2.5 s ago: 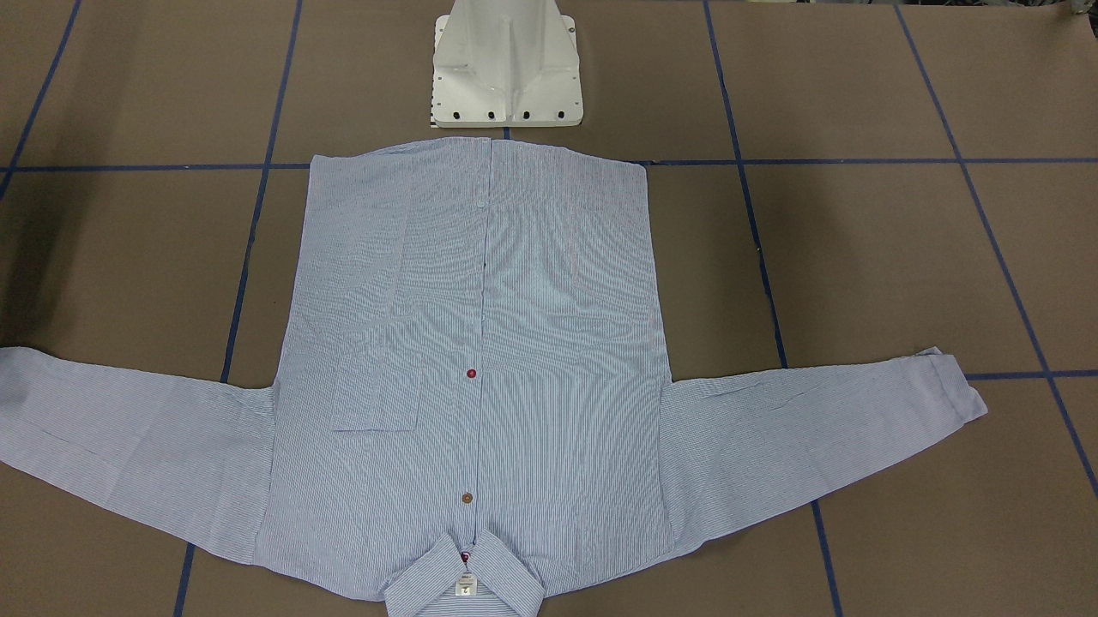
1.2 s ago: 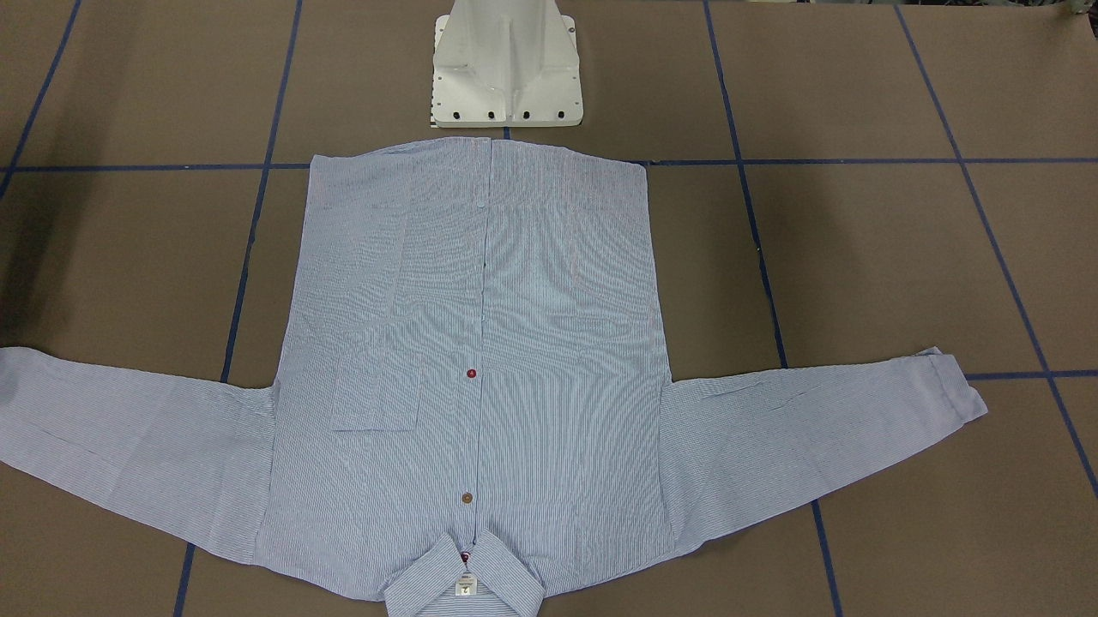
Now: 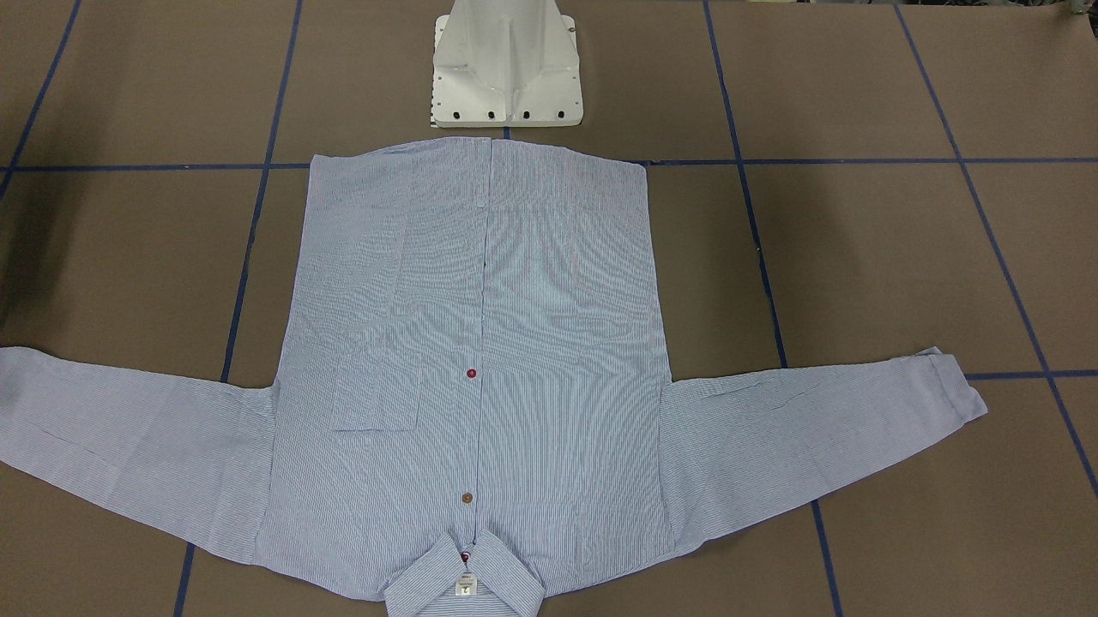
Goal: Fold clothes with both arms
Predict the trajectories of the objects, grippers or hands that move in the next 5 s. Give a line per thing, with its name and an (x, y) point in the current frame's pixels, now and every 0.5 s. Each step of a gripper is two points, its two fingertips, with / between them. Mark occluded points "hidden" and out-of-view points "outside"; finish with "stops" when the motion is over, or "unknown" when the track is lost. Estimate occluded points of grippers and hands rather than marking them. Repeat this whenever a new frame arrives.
robot's right gripper: outside outside outside outside outside outside outside outside outside (50, 343)/(50, 343) (221, 342)/(221, 342)

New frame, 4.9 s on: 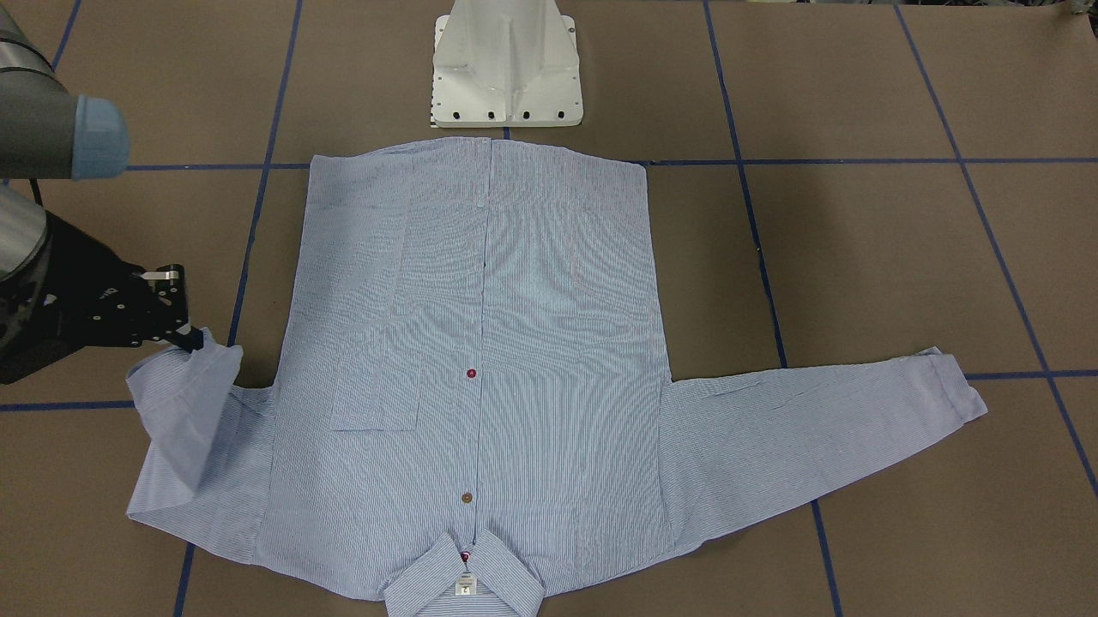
light blue striped shirt: (494, 389) (502, 388) (509, 387) (516, 386) stops
robot's left gripper: outside outside outside outside outside outside outside outside outside outside outside/(1051, 301)
robot's right gripper: (197, 343)/(197, 343) (348, 342)/(347, 343) (451, 343)/(451, 343) (503, 365)/(503, 365) (551, 378)/(551, 378) (574, 367)/(574, 367) (572, 370)/(571, 370) (590, 377)/(588, 378) (633, 355)/(595, 373) (643, 325)/(577, 345) (535, 308)/(461, 316)

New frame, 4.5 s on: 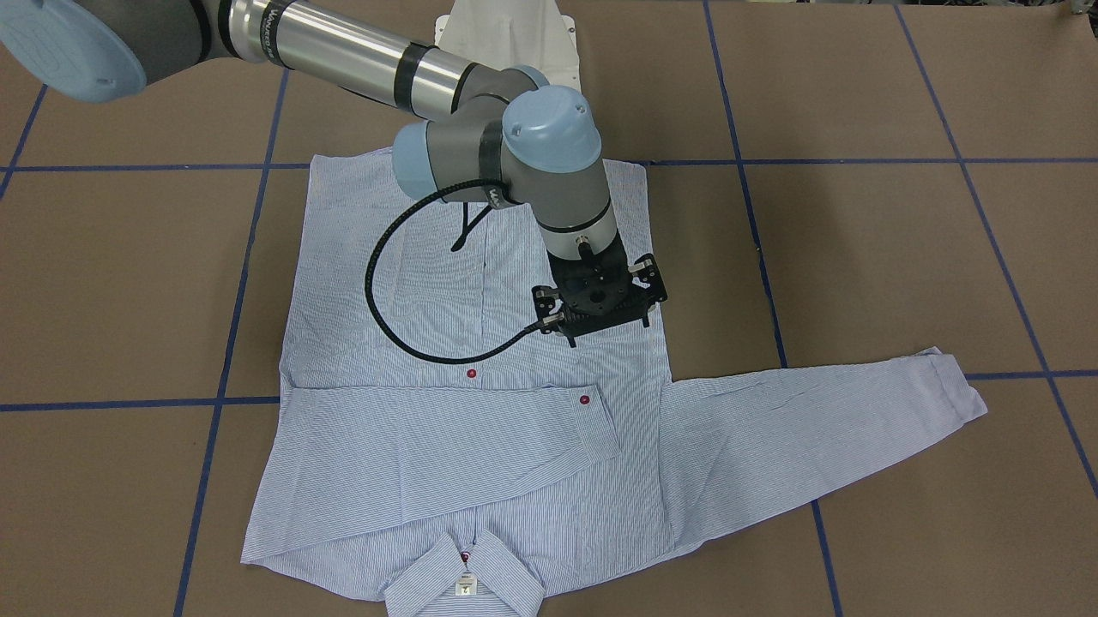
robot's left gripper: outside outside/(1048, 303) (1023, 333)/(977, 344) (987, 355)/(951, 365) (968, 370)/(947, 377) (967, 374)/(950, 380) (964, 378)/(951, 382) (956, 379)/(955, 380) (938, 375)/(937, 375) (893, 392)/(892, 393) (748, 396)/(747, 396)
robot's right gripper: (641, 324)/(574, 343) (530, 308)/(457, 316) (352, 281)/(270, 294) (217, 281)/(129, 300) (164, 275)/(76, 297) (160, 274)/(72, 296) (161, 274)/(73, 296) (160, 274)/(72, 296) (157, 274)/(69, 296) (140, 271)/(52, 291) (110, 270)/(23, 286)

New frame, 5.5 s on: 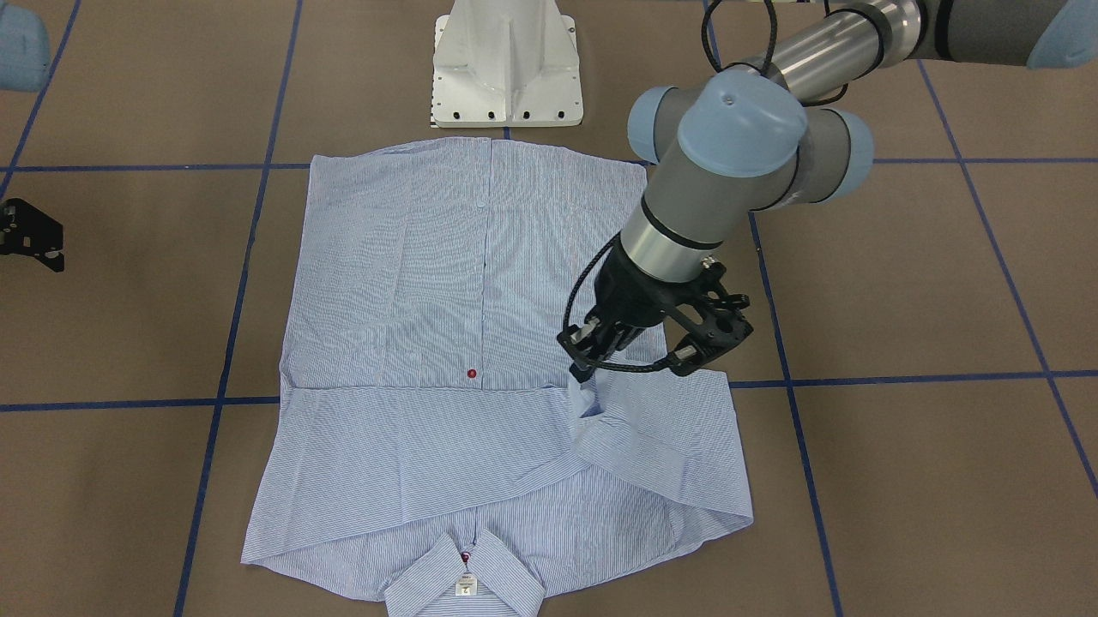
robot's left gripper: (583, 378)/(582, 378) (453, 345)/(452, 346) (416, 339)/(415, 339) (403, 342)/(402, 342) (379, 316)/(376, 317) (401, 300)/(354, 311) (502, 263)/(446, 270) (598, 207)/(540, 210) (617, 195)/(559, 197) stops
robot's right gripper: (60, 265)/outside (46, 263)/outside (42, 260)/outside (41, 259)/outside (43, 259)/outside (53, 254)/outside (106, 248)/(26, 262) (226, 236)/(162, 244) (313, 184)/(256, 190) (342, 166)/(289, 170) (343, 170)/(294, 172)

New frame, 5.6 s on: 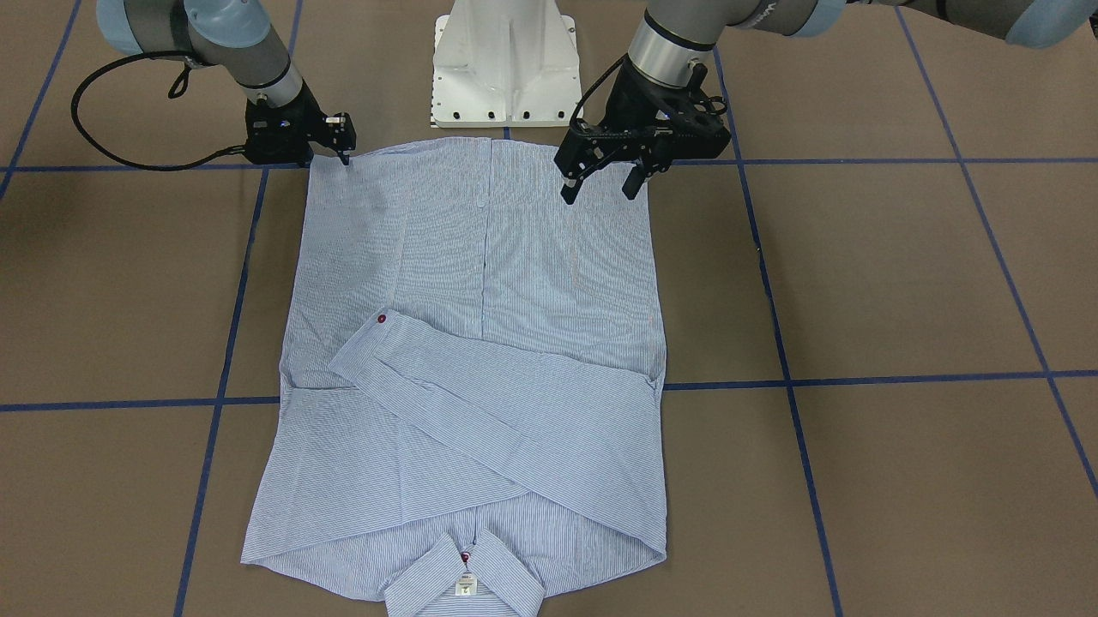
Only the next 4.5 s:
robot's left gripper: (624, 199)/(568, 202) (624, 199)/(568, 203) (625, 200)/(569, 203) (631, 202)/(576, 206) (656, 198)/(604, 207) (661, 180)/(612, 189) (655, 174)/(611, 182) (655, 179)/(617, 187) stops
robot's right gripper: (346, 162)/(305, 165) (338, 165)/(314, 167) (334, 163)/(318, 164) (332, 157)/(331, 157) (337, 153)/(336, 153) stops

